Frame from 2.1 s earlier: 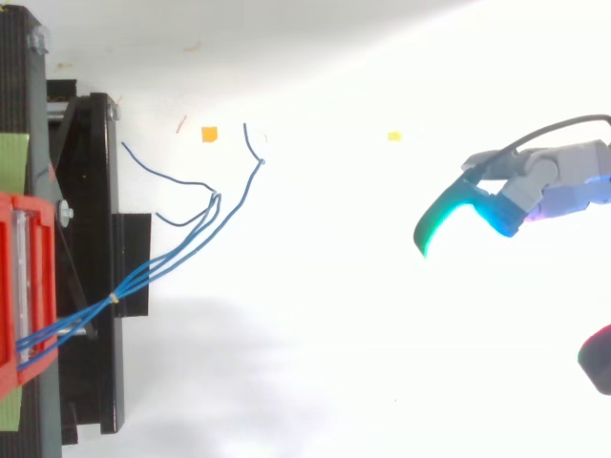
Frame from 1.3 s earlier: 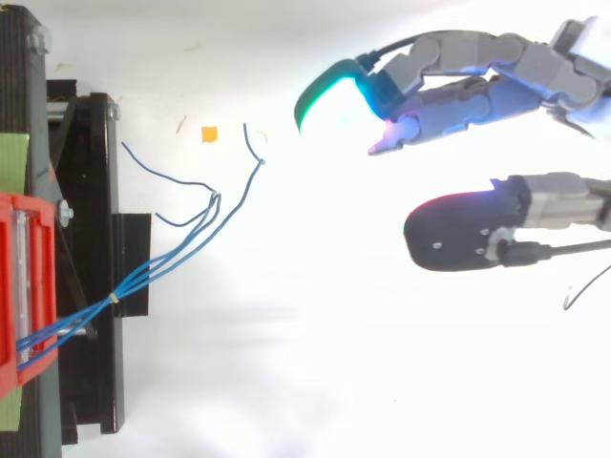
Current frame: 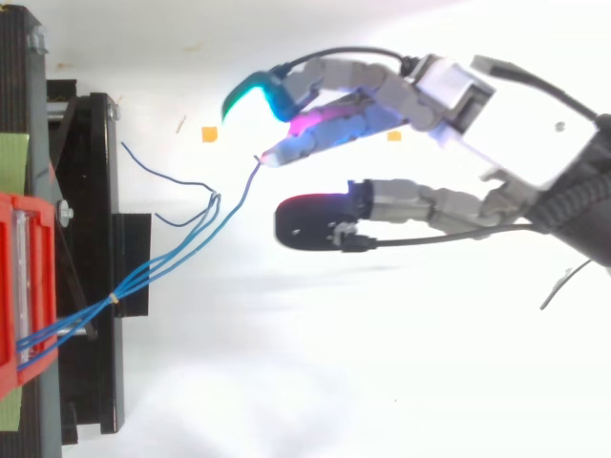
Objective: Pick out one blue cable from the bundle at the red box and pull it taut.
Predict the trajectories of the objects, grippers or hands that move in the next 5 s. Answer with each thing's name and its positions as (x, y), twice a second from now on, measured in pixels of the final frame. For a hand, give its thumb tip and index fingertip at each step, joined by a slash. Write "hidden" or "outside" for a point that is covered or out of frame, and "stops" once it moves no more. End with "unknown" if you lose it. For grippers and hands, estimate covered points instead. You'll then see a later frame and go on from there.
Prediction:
blue cable: (170, 254) (170, 260) (170, 266) (175, 275) (185, 285) (184, 286) (181, 284) (183, 285) (188, 289) (196, 302) (210, 330)
blue cable: (178, 262) (178, 269) (178, 276) (181, 286) (189, 296) (188, 293) (186, 292) (187, 294) (191, 298) (200, 315) (210, 351)
blue cable: (153, 262) (153, 269) (154, 275) (158, 285) (168, 298) (165, 297) (160, 294) (161, 296) (165, 301) (172, 315) (181, 349)
robot hand: (277, 210)/(235, 139) (224, 232)/(181, 173) (172, 254)/(126, 208) (141, 275)/(93, 238) (142, 293)/(93, 263) (147, 319)/(90, 287) (153, 347)/(107, 312) (151, 354)/(120, 328) (145, 355)/(119, 337) (143, 370)/(118, 355) (151, 405)/(128, 392)

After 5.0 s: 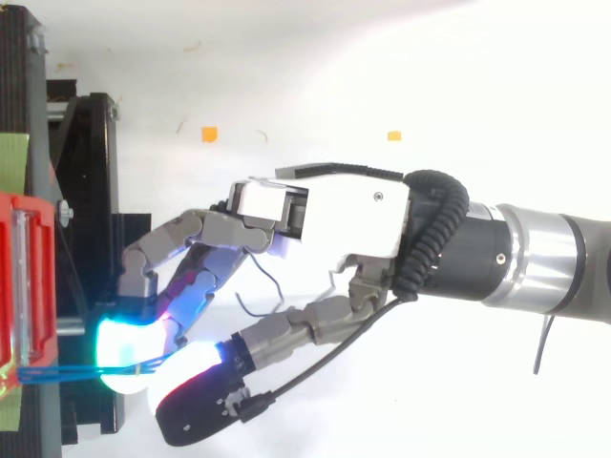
blue cable: (210, 330) (220, 363) (218, 368) (220, 361) (212, 340) (213, 330) (218, 330) stops
blue cable: (210, 351) (210, 393) (210, 400) (214, 391) (214, 363) (214, 349) (215, 360) (217, 365) (218, 369) (217, 375) (215, 382)
blue cable: (181, 349) (180, 385) (182, 389) (185, 379) (182, 360) (181, 349) (186, 347) (187, 341) (190, 343) (193, 343) (196, 342)
robot hand: (151, 405)/(128, 392) (159, 433)/(136, 424) (174, 441)/(147, 422) (182, 439)/(153, 414) (175, 404)/(151, 393) (173, 385)/(155, 381) (184, 394)/(169, 380) (194, 398)/(179, 374) (192, 400)/(175, 374) (194, 407)/(171, 378) (198, 414)/(169, 382)

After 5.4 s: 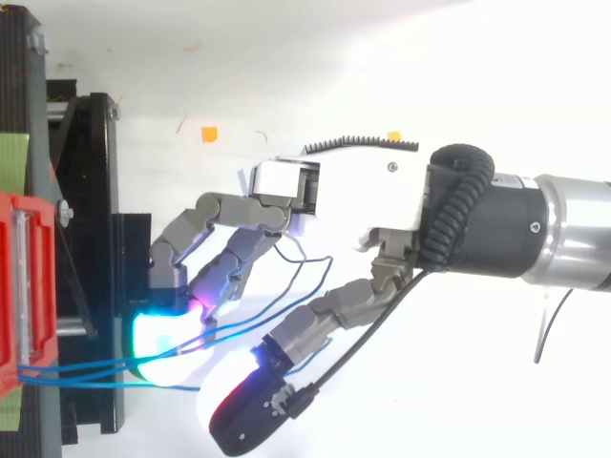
blue cable: (221, 326) (221, 328) (220, 330) (220, 332) (222, 332) (223, 330) (221, 325) (220, 322) (221, 324) (219, 318) (216, 303)
blue cable: (214, 387) (213, 389) (211, 390) (210, 391) (210, 392) (210, 394) (210, 396) (210, 397) (208, 398) (210, 391) (210, 371)
blue cable: (199, 342) (195, 344) (192, 347) (189, 349) (190, 352) (193, 355) (199, 360) (204, 364) (202, 364) (197, 367) (188, 351)
robot hand: (200, 420)/(168, 385) (192, 413)/(165, 387) (183, 407)/(162, 389) (175, 401)/(158, 391) (172, 396)/(158, 394) (172, 398)/(160, 396) (178, 410)/(162, 397) (179, 413)/(164, 397) (164, 387)/(163, 397) (167, 396)/(164, 393) (157, 371)/(156, 380)

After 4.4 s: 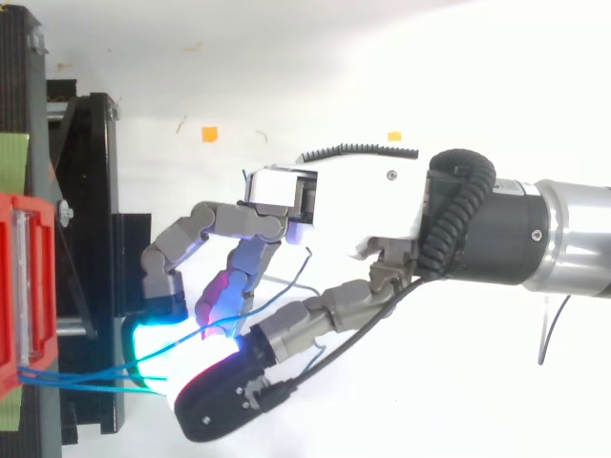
blue cable: (220, 322) (217, 306) (214, 291) (212, 278) (212, 267) (212, 273) (229, 274) (266, 271) (283, 285) (283, 303) (282, 308)
blue cable: (210, 395) (210, 375) (210, 356) (210, 339) (208, 326) (210, 332) (211, 330) (214, 327) (216, 332) (216, 339) (216, 340)
blue cable: (199, 370) (190, 355) (181, 339) (174, 324) (172, 314) (175, 317) (179, 309) (177, 306) (175, 305) stops
robot hand: (169, 401)/(166, 395) (159, 376)/(158, 382) (149, 352)/(150, 370) (141, 336)/(146, 357) (141, 335)/(147, 341) (149, 339)/(160, 343) (177, 329)/(189, 335) (251, 304)/(257, 308) (285, 310)/(289, 310) (286, 330)/(288, 324) (284, 335)/(284, 327)

